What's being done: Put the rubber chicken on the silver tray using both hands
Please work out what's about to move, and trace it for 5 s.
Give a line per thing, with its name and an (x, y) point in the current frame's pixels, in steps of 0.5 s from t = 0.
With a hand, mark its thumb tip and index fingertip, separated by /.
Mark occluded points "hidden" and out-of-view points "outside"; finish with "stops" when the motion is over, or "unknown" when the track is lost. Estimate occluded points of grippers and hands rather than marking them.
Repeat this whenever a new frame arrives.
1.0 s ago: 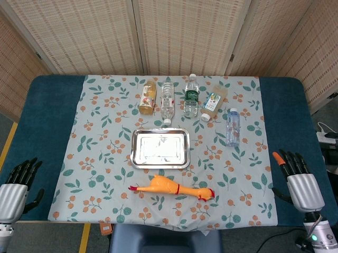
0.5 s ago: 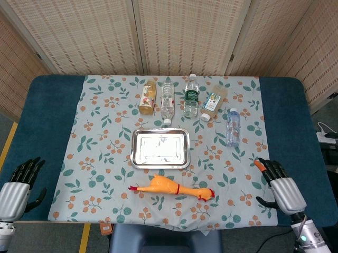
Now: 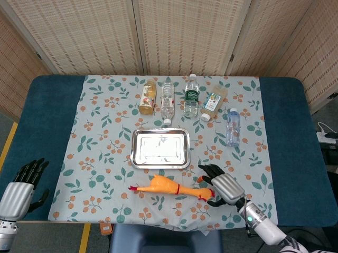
orange rubber chicken: (171, 188) (171, 188) (170, 189) (168, 187) (163, 182) (154, 176) (145, 169) (142, 161) (136, 160) (137, 160) (139, 161)
left robot hand: (48, 189)/(49, 161) (46, 188)/(50, 163) (43, 188)/(50, 163) (47, 189)/(53, 164) (75, 201)/(82, 174) (106, 197)/(112, 168) (119, 182)/(122, 153) (125, 177)/(127, 147) (127, 168)/(128, 137) (126, 168)/(130, 144) (126, 169)/(130, 149)
right robot hand: (208, 202)/(198, 181) (194, 197)/(187, 181) (189, 199)/(185, 186) (188, 193)/(185, 182) (182, 186)/(180, 176) (173, 180)/(172, 170) (165, 175)/(165, 164) (161, 169)/(161, 159) (156, 170)/(157, 161) (156, 170)/(157, 160) (159, 169)/(159, 161)

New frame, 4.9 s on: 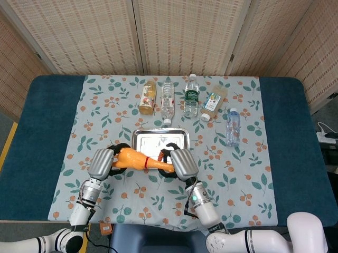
orange rubber chicken: (138, 160) (140, 166) (140, 166) (139, 161) (143, 164) (147, 159) (152, 151) (154, 148) (157, 147) (160, 138) (158, 147)
left robot hand: (126, 168)/(130, 148) (128, 174)/(132, 154) (132, 176)/(133, 152) (129, 168)/(134, 149) (132, 173)/(134, 148) (132, 176)/(134, 144) (115, 158)/(113, 127) (107, 152)/(104, 122) (109, 158)/(108, 128) (96, 168)/(96, 137) (53, 202)/(56, 172)
right robot hand: (158, 169)/(159, 160) (160, 171)/(160, 162) (160, 171)/(160, 162) (158, 170)/(159, 162) (160, 170)/(161, 161) (163, 165)/(164, 156) (168, 159)/(170, 149) (170, 157)/(169, 141) (172, 158)/(168, 127) (186, 159)/(181, 124) (246, 188)/(243, 152)

